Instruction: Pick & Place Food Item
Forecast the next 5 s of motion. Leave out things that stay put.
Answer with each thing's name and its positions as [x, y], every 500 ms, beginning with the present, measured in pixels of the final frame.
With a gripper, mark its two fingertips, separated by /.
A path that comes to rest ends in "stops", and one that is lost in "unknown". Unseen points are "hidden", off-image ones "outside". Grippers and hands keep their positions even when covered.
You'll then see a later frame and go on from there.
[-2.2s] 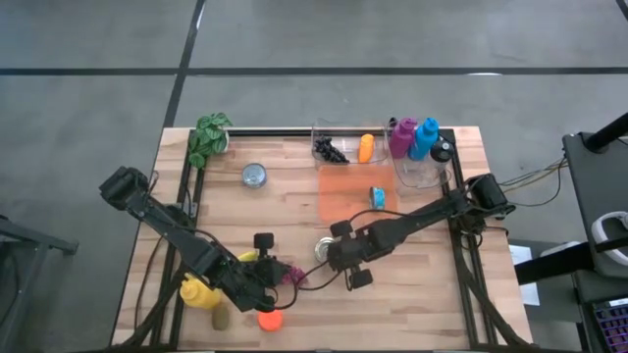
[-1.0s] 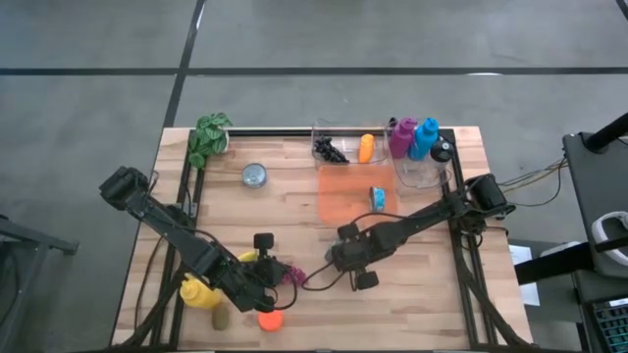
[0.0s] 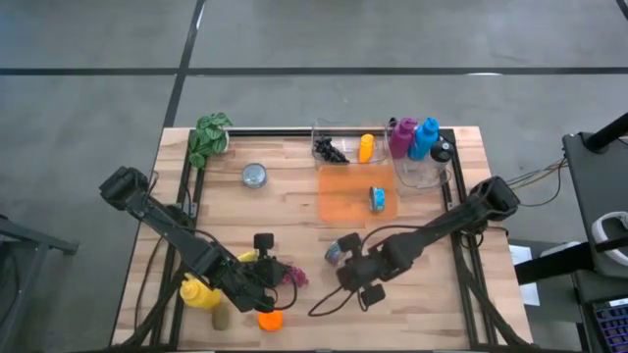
robot's right gripper: [346, 273]/[346, 273] [339, 273]/[339, 273] [339, 273]/[339, 272] [339, 273]/[339, 273] [339, 273]/[339, 273] [339, 273]/[339, 273] [339, 273]/[339, 273] [339, 272]/[339, 272] [339, 270]/[333, 261] [339, 263]/[328, 251] [341, 262]/[327, 249]

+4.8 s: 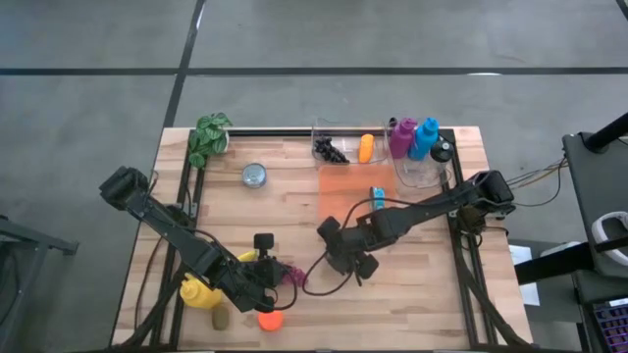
tin can with purple and blue label: [336, 254] [336, 254] [336, 254] [336, 254] [336, 254] [336, 254] [335, 254] [333, 253] [326, 245] stops
robot's right gripper: [339, 262]/[327, 250] [340, 260]/[324, 244] [342, 259]/[325, 243] [342, 261]/[325, 245] [340, 263]/[326, 248] [340, 259]/[332, 251] [338, 260]/[331, 251] [334, 260]/[330, 249] [325, 252]/[324, 241] [321, 248]/[322, 237] [321, 247]/[324, 238]

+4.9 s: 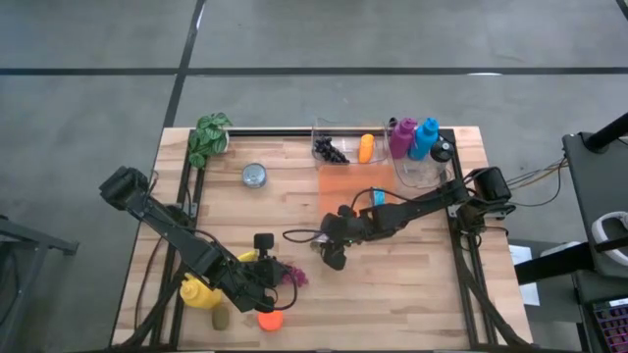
tin can with purple and blue label: [322, 241] [324, 247] [338, 228] hidden hidden hidden hidden hidden hidden hidden hidden
robot's right gripper: [321, 246]/[324, 236] [323, 253]/[326, 243] [333, 238]/[338, 228] [349, 197]/[359, 192] [358, 189]/[368, 186] [357, 193]/[367, 189] [357, 194]/[367, 191] [360, 195]/[370, 192] [357, 196]/[371, 191] [358, 193]/[372, 189] [357, 190]/[371, 184]

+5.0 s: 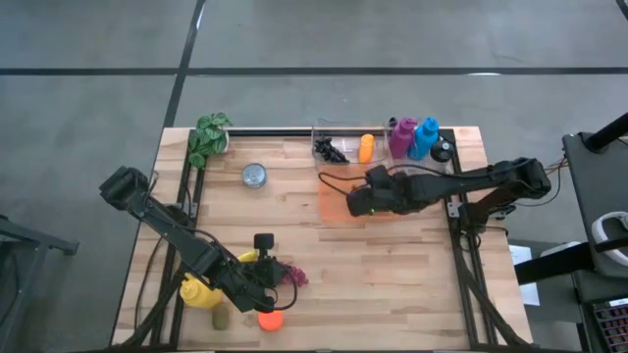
robot's left gripper: [292, 267]/[292, 270] [292, 267]/[292, 270] [292, 267]/[292, 270] [293, 269]/[293, 272] [283, 286]/[283, 288] [288, 277]/[288, 282] [289, 269]/[288, 283] [290, 265]/[289, 278] [291, 264]/[290, 274] stops
robot's right gripper: [357, 190]/[371, 184] [352, 211]/[364, 201] [345, 247]/[352, 232] [348, 252]/[355, 236] [348, 252]/[355, 237] [348, 252]/[355, 236] [347, 253]/[353, 237] [347, 259]/[352, 242] stops

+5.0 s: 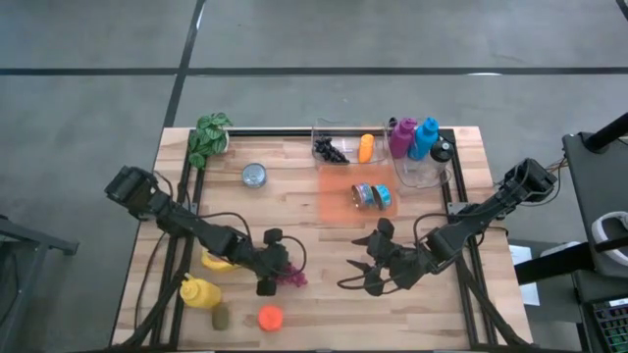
purple grape bunch: [286, 275] [286, 275] [304, 268] [307, 250] [316, 207] [330, 151] [336, 138] [340, 133] [343, 140] stops
robot's left gripper: [291, 266]/[290, 269] [291, 268]/[291, 268] [304, 264]/[304, 264] [306, 250]/[306, 250] [315, 200]/[315, 200] [325, 139]/[326, 139] [339, 122]/[339, 122] [341, 126]/[341, 126] [339, 125]/[342, 129] [336, 127]/[340, 134] [316, 167]/[319, 173]

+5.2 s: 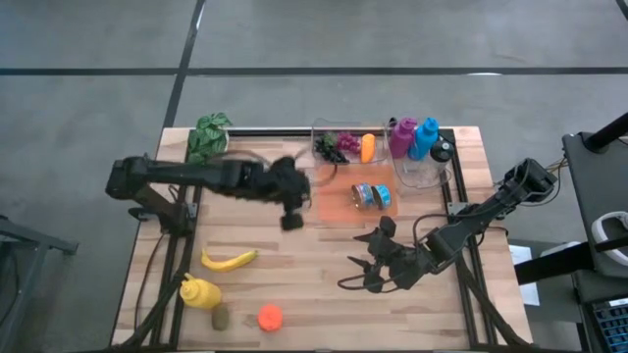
robot's left gripper: [309, 193]/[310, 198] [287, 237]/[287, 243] [280, 267]/[279, 272] [281, 273]/[281, 278] [281, 273]/[280, 278] [273, 263]/[272, 277] [258, 247]/[261, 265] [241, 243]/[247, 259] [242, 248]/[247, 262] [242, 251]/[246, 263] [244, 256]/[245, 259]

